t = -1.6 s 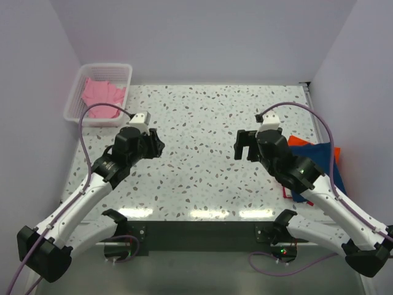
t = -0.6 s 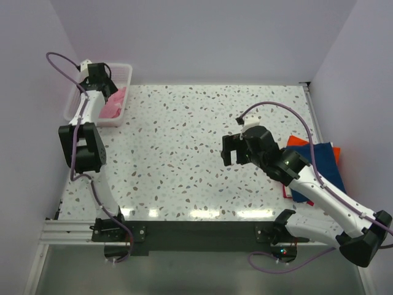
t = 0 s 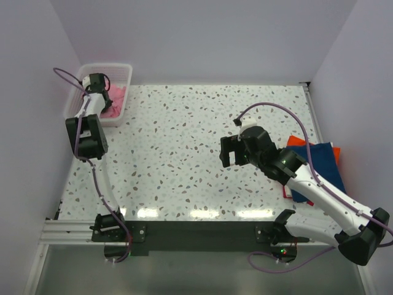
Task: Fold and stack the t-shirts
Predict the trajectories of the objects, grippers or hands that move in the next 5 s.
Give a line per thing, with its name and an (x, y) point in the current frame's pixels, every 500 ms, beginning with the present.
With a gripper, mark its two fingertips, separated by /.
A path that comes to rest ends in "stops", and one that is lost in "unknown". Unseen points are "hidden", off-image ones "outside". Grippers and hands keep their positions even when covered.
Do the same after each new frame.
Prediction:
pink t-shirt: (103, 98) (104, 83) (106, 68) (130, 78) (168, 115) (193, 133) stops
robot's left gripper: (104, 109)/(106, 108) (102, 79)/(102, 79) (90, 26)/(90, 26) (101, 10)/(101, 10) (217, 89)/(218, 89) (197, 112)/(205, 111) (142, 149)/(149, 146) (141, 164)/(148, 160) (144, 158)/(144, 158) (139, 153)/(139, 153) (133, 143)/(133, 143)
robot's right gripper: (220, 156)/(242, 150) (220, 156)/(241, 150) (218, 156)/(239, 150) (221, 153)/(242, 148) (225, 155)/(246, 152) (224, 155)/(246, 154) (221, 141)/(238, 143) (218, 139)/(235, 142) (218, 140)/(235, 143) (225, 130)/(241, 135) (243, 126)/(244, 126)

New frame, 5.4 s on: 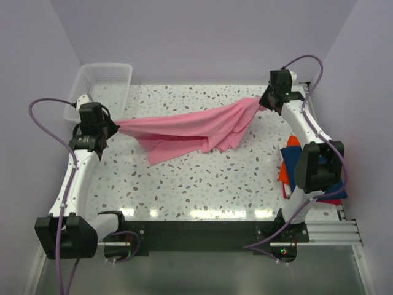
pink t-shirt: (195, 130) (193, 137) (193, 137) (193, 137) (194, 137) (196, 138) (200, 140) (193, 137) (197, 143) (192, 127) (201, 51)
robot's left gripper: (114, 125)/(114, 125) (118, 132)/(118, 132) (119, 131)/(119, 131) (119, 130)/(119, 130) (120, 130)/(120, 130) (121, 130)/(121, 130) (122, 136)/(122, 136) (109, 109)/(109, 109) (96, 77)/(96, 77) (133, 52)/(133, 52) (109, 12)/(109, 12)
robot's right gripper: (264, 103)/(265, 103) (255, 115)/(266, 121) (228, 147)/(233, 149) (223, 148)/(228, 151) (223, 149)/(223, 149) (241, 139)/(241, 139) (255, 148)/(255, 148) (280, 113)/(280, 113) (318, 76)/(318, 76) (252, 44)/(252, 44) (284, 7)/(284, 7)

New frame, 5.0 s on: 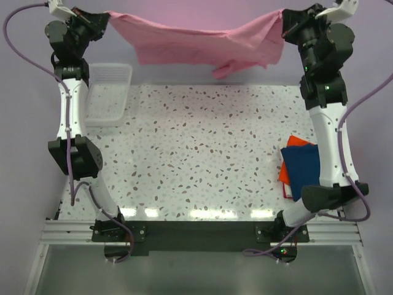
pink t-shirt: (201, 44) (201, 103) (201, 120) (200, 129) (200, 124) (200, 120) (200, 118) stops
robot's left gripper: (109, 14)/(109, 14) (134, 121)/(134, 121) (128, 159)/(128, 159) (127, 157)/(127, 157) (131, 139)/(131, 139) (130, 130)/(130, 130) (132, 130)/(132, 130) (134, 125)/(134, 125) (134, 125)/(137, 122) (132, 133)/(138, 126) (127, 144)/(132, 138)
robot's right gripper: (285, 11)/(285, 11) (260, 128)/(260, 128) (261, 170)/(261, 170) (260, 165)/(260, 165) (254, 137)/(254, 137) (256, 126)/(256, 126) (260, 114)/(260, 114) (258, 109)/(258, 109) (256, 103)/(257, 104) (254, 112)/(262, 117) (259, 141)/(266, 145)

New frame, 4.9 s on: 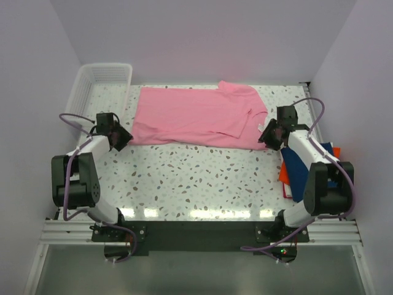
pink t-shirt: (200, 116) (200, 116) (200, 116) (200, 116) (201, 128) (199, 145) stops
robot's left gripper: (127, 144)/(132, 138) (129, 146)/(134, 141) (131, 143)/(132, 141) (129, 142)/(129, 142) (122, 151)/(122, 151) (116, 166)/(124, 157) (128, 151)/(134, 146) (131, 150)/(135, 147) (133, 152)/(134, 151) stops
robot's right gripper: (259, 141)/(266, 146) (261, 146)/(267, 150) (261, 148)/(267, 153) (267, 141)/(268, 141) (277, 154)/(277, 154) (270, 165)/(282, 174) (253, 156)/(264, 161) (249, 146)/(259, 150) (248, 142)/(257, 145) (247, 147)/(254, 150) (249, 150)/(250, 150)

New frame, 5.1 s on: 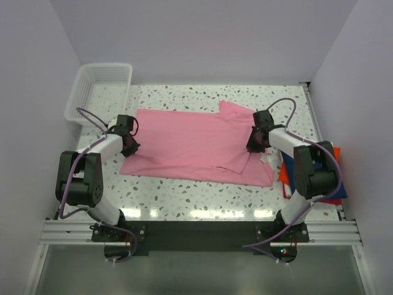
robot's left gripper: (133, 152)/(133, 152) (132, 148)/(132, 148) (129, 147)/(129, 147) (128, 147)/(128, 147) (126, 149)/(132, 144) (132, 141)/(139, 137) (132, 137)/(139, 134) (133, 139)/(140, 136) (133, 140)/(140, 136) (135, 141)/(141, 138) (142, 139)/(148, 136)
robot's right gripper: (250, 150)/(250, 150) (251, 145)/(251, 145) (255, 141)/(255, 141) (259, 143)/(259, 143) (251, 142)/(258, 145) (247, 153)/(255, 156) (239, 159)/(246, 161) (238, 162)/(240, 163) (232, 146)/(232, 146) (224, 140)/(225, 140) (221, 132)/(231, 135)

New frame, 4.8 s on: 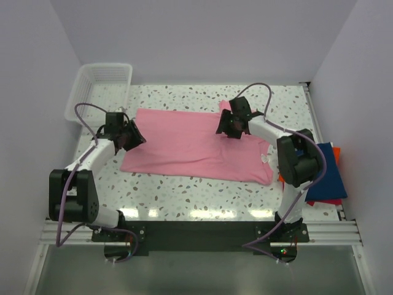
pink t-shirt: (199, 143) (199, 143) (198, 147) (197, 153) (196, 157) stops
robot's left gripper: (139, 144)/(145, 140) (146, 141)/(152, 137) (139, 155)/(143, 150) (133, 168)/(139, 163) (127, 122)/(133, 118) (131, 122)/(136, 119) (131, 124)/(136, 122) (134, 126)/(136, 125) (134, 126)/(136, 125) (132, 127)/(139, 123) (131, 124)/(139, 120)
robot's right gripper: (217, 132)/(228, 136) (228, 147)/(239, 150) (231, 160)/(242, 164) (236, 176)/(246, 180) (229, 125)/(240, 129) (231, 116)/(240, 120) (233, 111)/(242, 115) (236, 112)/(245, 116) stops

